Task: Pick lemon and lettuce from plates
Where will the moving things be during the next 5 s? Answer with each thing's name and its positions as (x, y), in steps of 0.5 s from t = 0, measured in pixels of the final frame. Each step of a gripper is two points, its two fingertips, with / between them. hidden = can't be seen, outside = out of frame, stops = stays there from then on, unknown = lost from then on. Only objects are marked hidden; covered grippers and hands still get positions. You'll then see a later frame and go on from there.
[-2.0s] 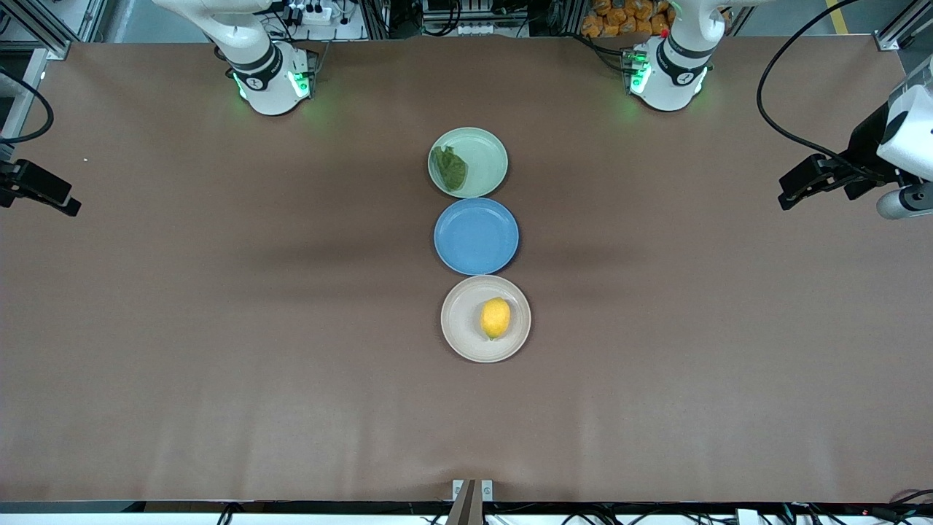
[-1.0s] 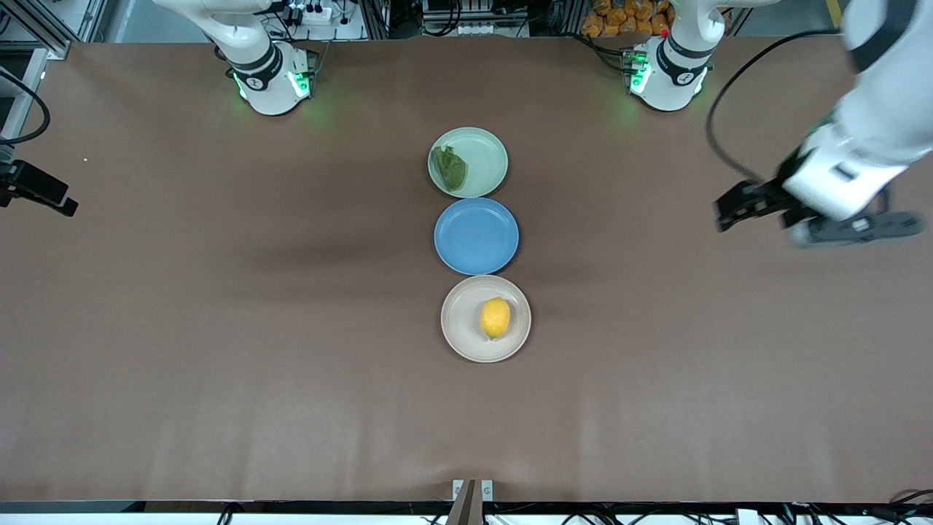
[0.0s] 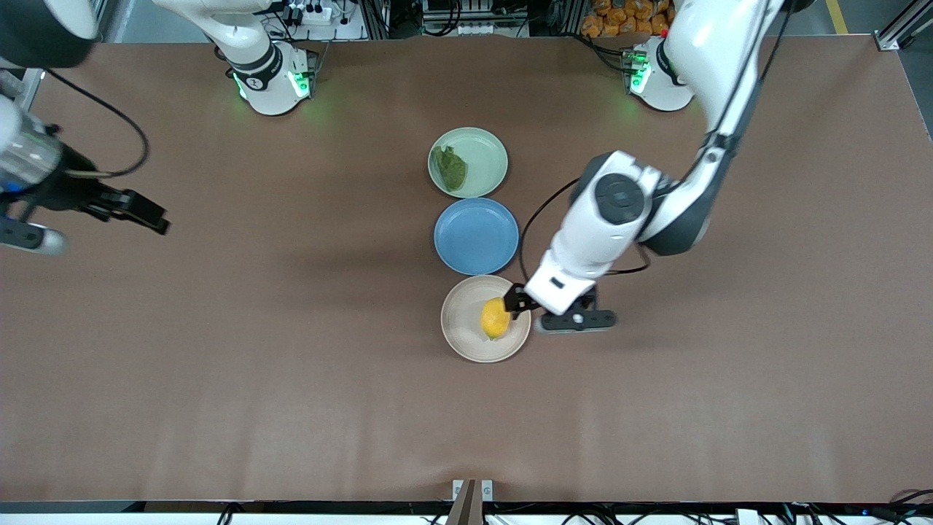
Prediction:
yellow lemon: (496, 318) (496, 318) (496, 318) (496, 318) (496, 319) (503, 330) (598, 334) (709, 318) (727, 304) (696, 306) (679, 308)
robot's left gripper: (516, 315)/(560, 313) (488, 324)/(527, 319) (485, 322)/(523, 319) (482, 319)/(520, 316) (485, 319)/(513, 317) (486, 329)/(515, 326) (563, 338)/(598, 332) (701, 310)/(738, 315) (711, 298)/(743, 303) (685, 302)/(714, 307) (666, 305)/(694, 309)
robot's right gripper: (110, 216)/(162, 228) (221, 223)/(266, 240) (329, 218)/(368, 235) (383, 202)/(421, 216) (415, 183)/(451, 196) (428, 172)/(463, 183) (435, 165)/(469, 175) (435, 165)/(468, 174) (436, 165)/(468, 175) (436, 166)/(467, 176) (446, 168)/(465, 173)

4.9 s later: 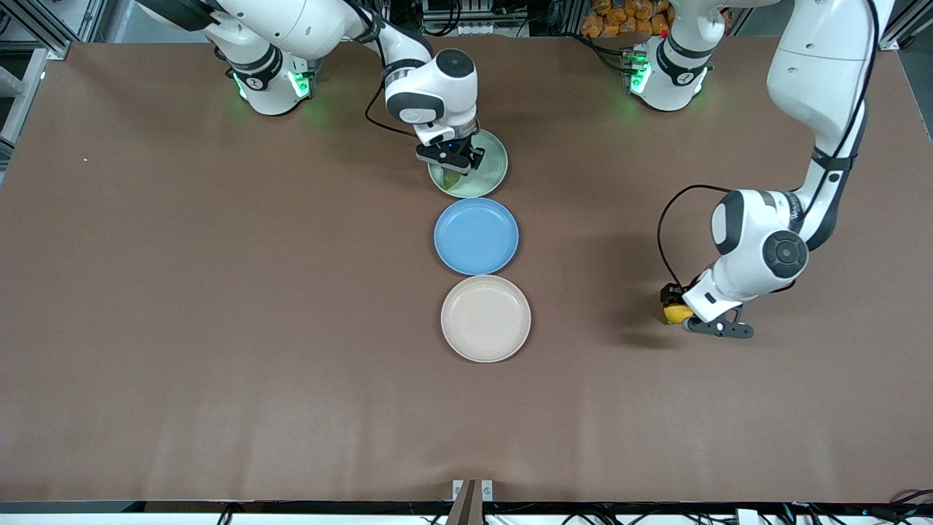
green lettuce leaf: (449, 166) (456, 172) (458, 168) (429, 180) (372, 206) (287, 241) (237, 261) (194, 280) (221, 292) stops
robot's left gripper: (667, 304)/(695, 308) (666, 307)/(693, 311) (669, 320)/(709, 325) (725, 321)/(772, 325) (796, 299)/(853, 302) (845, 268)/(907, 268) (847, 244)/(909, 241) (847, 245)/(908, 242) (847, 245)/(908, 242) (859, 239)/(922, 235) (856, 239)/(918, 236)
robot's right gripper: (443, 167)/(466, 174) (457, 173)/(459, 174) (459, 167)/(460, 168) (434, 167)/(436, 167) (368, 199)/(370, 199) (275, 232)/(277, 232) (192, 249)/(195, 249) (196, 272)/(198, 272) (224, 284)/(226, 284) (220, 290)/(235, 290) (180, 288)/(222, 286)

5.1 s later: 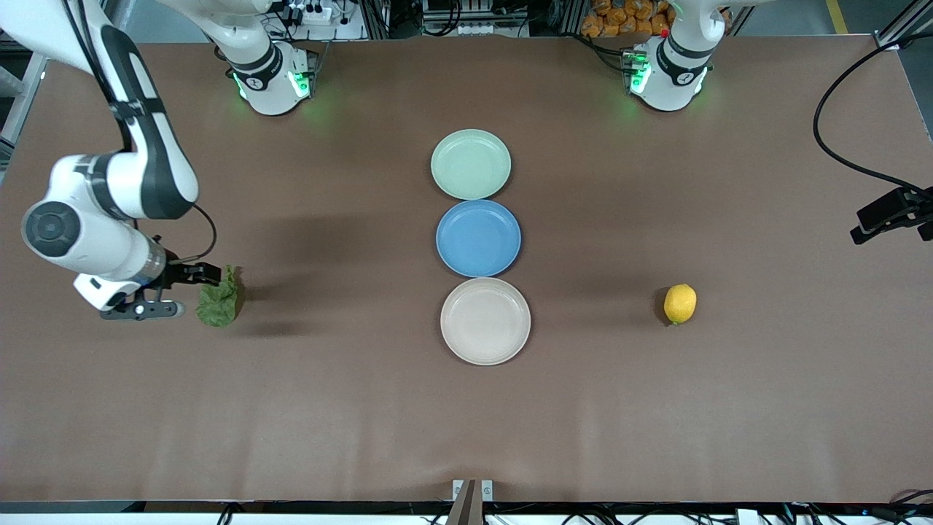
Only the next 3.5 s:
robot's left gripper: (856, 239)/(919, 235) (859, 237)/(922, 233) (856, 238)/(918, 235) (855, 238)/(916, 235) (853, 231)/(915, 227) (839, 231)/(900, 228) (806, 230)/(867, 229) (803, 228)/(862, 224)
robot's right gripper: (170, 284)/(214, 282) (131, 271)/(181, 269) (79, 223)/(139, 223) (18, 188)/(87, 191) (2, 173)/(71, 176) outside/(63, 197) (7, 202)/(74, 205) (11, 203)/(78, 206)

